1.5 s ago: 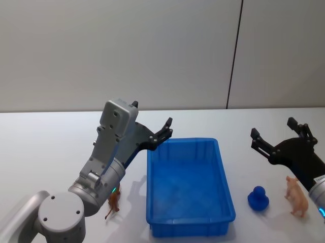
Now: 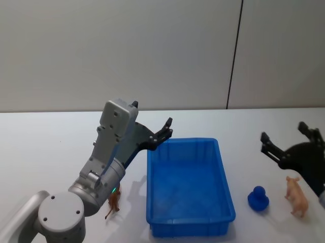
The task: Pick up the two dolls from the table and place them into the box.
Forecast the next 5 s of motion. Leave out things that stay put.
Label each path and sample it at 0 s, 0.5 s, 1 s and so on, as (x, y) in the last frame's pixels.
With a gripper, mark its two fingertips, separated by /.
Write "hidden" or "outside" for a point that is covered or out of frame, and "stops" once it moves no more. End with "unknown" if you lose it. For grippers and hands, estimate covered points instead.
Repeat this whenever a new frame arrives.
pink toy pig: (297, 197) (297, 197) (297, 197) (296, 197) (296, 196) (295, 196) (293, 192) (293, 177) (279, 149) (247, 133) (227, 142)
robot's right gripper: (264, 137)/(299, 127) (293, 157)/outside (299, 180)/outside (287, 196)/(322, 190) (279, 200)/(312, 195) (278, 201)/(304, 197) (283, 200)/(296, 199) (286, 186)/(298, 183) (272, 155)/(285, 151) (241, 139)/(253, 134) (206, 142)/(217, 137)

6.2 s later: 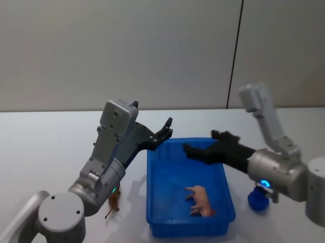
robot's right gripper: (185, 148)/(211, 136) (226, 152)/(255, 140) (248, 174)/(278, 163) (262, 194)/(293, 186) (257, 200)/(286, 192) (244, 201)/(272, 193) (237, 201)/(260, 194) (235, 200)/(255, 194) (236, 199)/(253, 194) (238, 197)/(253, 193) (240, 197)/(252, 193)

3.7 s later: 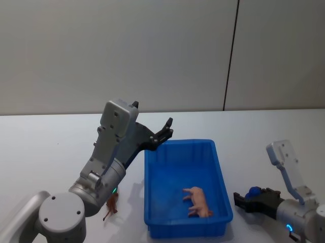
blue rubber duck: (255, 199) (255, 199) (254, 198) (254, 198) (257, 196) (261, 188) (257, 168) (234, 139) (203, 133) (176, 179) (169, 199)
robot's right gripper: (235, 200)/(254, 194) (237, 198)/(253, 193) (239, 197)/(252, 193) (241, 196)/(252, 193) (245, 192)/(253, 189) (250, 186)/(257, 184) (246, 163)/(251, 162) (224, 134)/(227, 133) (190, 130)/(194, 128) (168, 134)/(181, 125) (167, 137)/(186, 124)

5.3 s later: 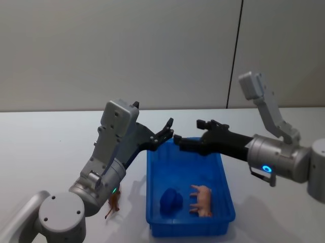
robot's left gripper: (137, 103)/(169, 119) (136, 102)/(169, 119) (136, 102)/(169, 119) (136, 102)/(169, 119) (136, 102)/(169, 119) (125, 105)/(158, 119) (105, 126)/(138, 138) (97, 156)/(130, 166) (98, 183)/(129, 195) (97, 191)/(127, 202) (95, 189)/(125, 199)
robot's right gripper: (178, 141)/(200, 126) (197, 146)/(219, 130) (214, 131)/(238, 116) (244, 112)/(273, 101) (275, 110)/(308, 101) (288, 110)/(323, 102) (291, 110)/outside stops

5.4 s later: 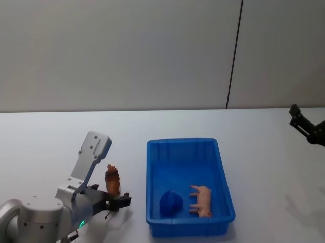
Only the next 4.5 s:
pink toy pig: (203, 201) (203, 201) (203, 201) (203, 201) (203, 201) (203, 201) (203, 201) (203, 201) (208, 201) (210, 201)
blue rubber duck: (171, 203) (171, 203) (171, 203) (171, 203) (171, 203) (171, 203) (171, 203) (171, 203) (165, 201) (167, 200)
brown toy lion: (113, 189) (113, 189) (113, 189) (115, 184) (118, 167) (128, 143) (151, 134) (179, 139) (187, 194) (187, 210)
robot's left gripper: (96, 186)/(126, 194) (100, 187)/(129, 196) (107, 190)/(125, 195) (111, 191)/(120, 194) (112, 174)/(122, 177) (123, 148)/(133, 151) (150, 136)/(159, 139) (177, 145)/(186, 149) (195, 157)/(211, 168) (192, 153)/(214, 168)

